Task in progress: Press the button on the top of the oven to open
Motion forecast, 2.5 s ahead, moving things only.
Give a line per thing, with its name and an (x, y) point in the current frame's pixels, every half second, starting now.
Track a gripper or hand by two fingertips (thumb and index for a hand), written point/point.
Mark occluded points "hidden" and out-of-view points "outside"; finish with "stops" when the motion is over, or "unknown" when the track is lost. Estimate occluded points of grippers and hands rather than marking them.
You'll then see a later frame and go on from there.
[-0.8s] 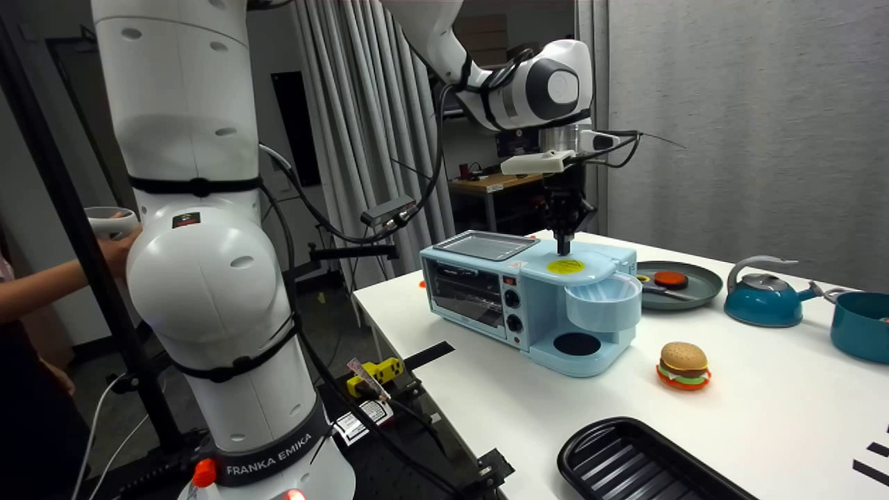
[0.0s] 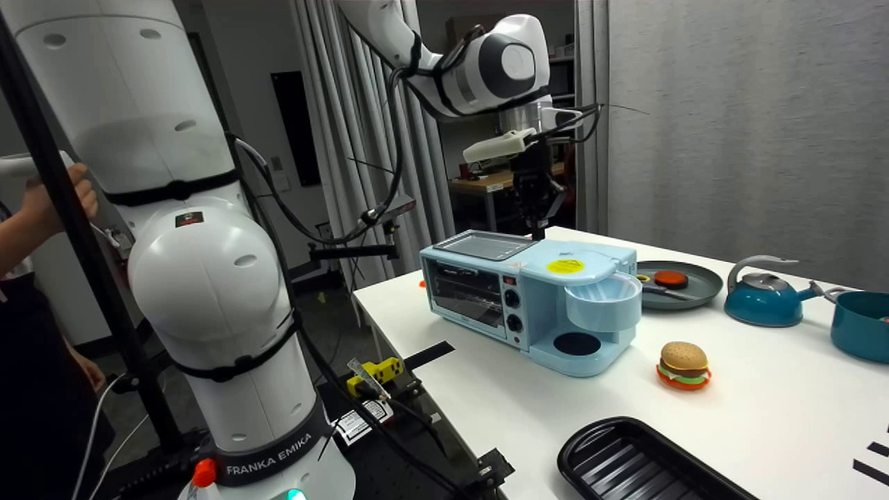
human hand on the left: (44, 172)/(85, 168) (34, 180)/(68, 176) (24, 188)/(56, 182) (13, 203)/(51, 194) (13, 235)/(53, 231) outside
human hand on the right: (103, 381)/(97, 390) (104, 381)/(99, 390) (100, 384)/(94, 393) (93, 387)/(86, 396) (85, 390)/(77, 399) outside
gripper: (541, 239)/(541, 239) (545, 201)/(541, 202) (559, 189)/(533, 192) (565, 192)/(528, 195) (563, 205)/(527, 206) (562, 205)/(527, 206)

